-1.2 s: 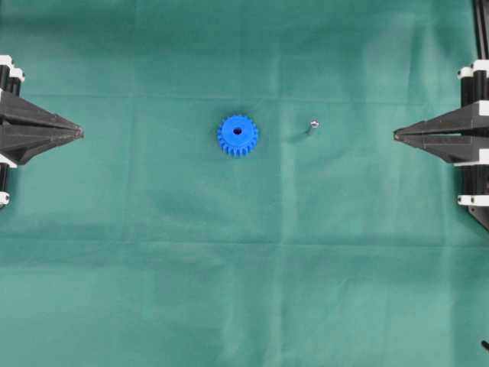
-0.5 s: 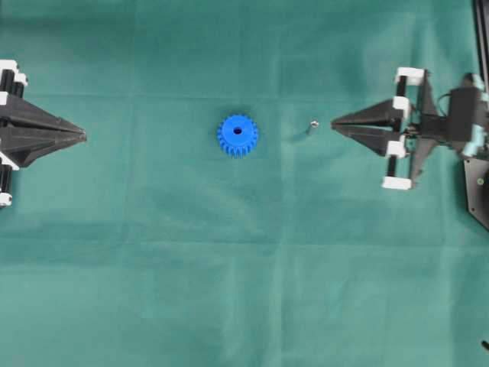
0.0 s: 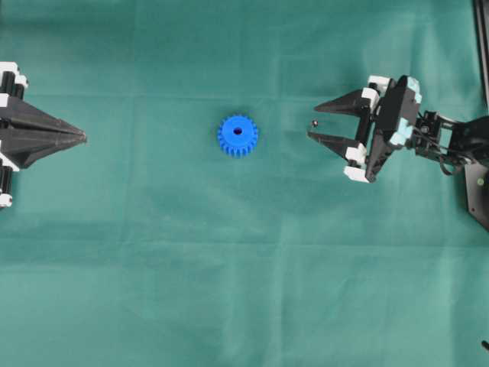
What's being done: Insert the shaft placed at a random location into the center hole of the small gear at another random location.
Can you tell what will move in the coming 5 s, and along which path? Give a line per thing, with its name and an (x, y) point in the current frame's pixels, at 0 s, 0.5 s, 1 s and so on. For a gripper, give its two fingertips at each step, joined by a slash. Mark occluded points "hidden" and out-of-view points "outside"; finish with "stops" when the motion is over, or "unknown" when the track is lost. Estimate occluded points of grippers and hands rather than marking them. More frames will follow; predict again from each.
small metal shaft: (313, 127) (313, 127) (313, 127) (311, 121) (302, 115) (270, 114) (259, 118) (248, 122) (239, 125) (240, 127) (240, 129)
robot's right gripper: (312, 135)/(323, 103) (309, 135)/(320, 107) (311, 128)/(315, 116) (308, 122)/(313, 110) (305, 117)/(309, 104) (255, 116)/(259, 103) (229, 123)/(232, 109) (233, 126)/(237, 113) (235, 126)/(239, 113) (236, 131)/(240, 118) (236, 130)/(239, 118)

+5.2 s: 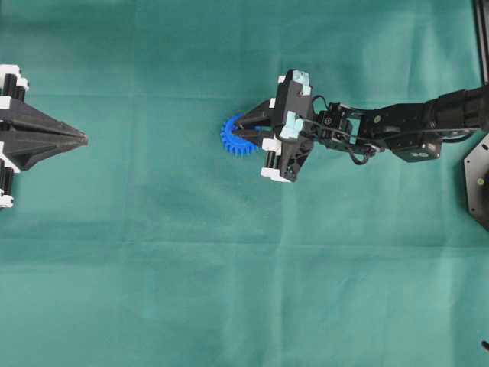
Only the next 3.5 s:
robot's left gripper: (72, 142)/(71, 146) (72, 142)/(71, 146) (69, 141)/(69, 145) (64, 141)/(63, 145) (56, 140)/(55, 144) stops
robot's right gripper: (236, 131)/(240, 118) (231, 141)/(243, 103) (237, 123)/(249, 77) (291, 134)/(301, 86) (379, 146)/(385, 96) (391, 151)/(395, 101) stops

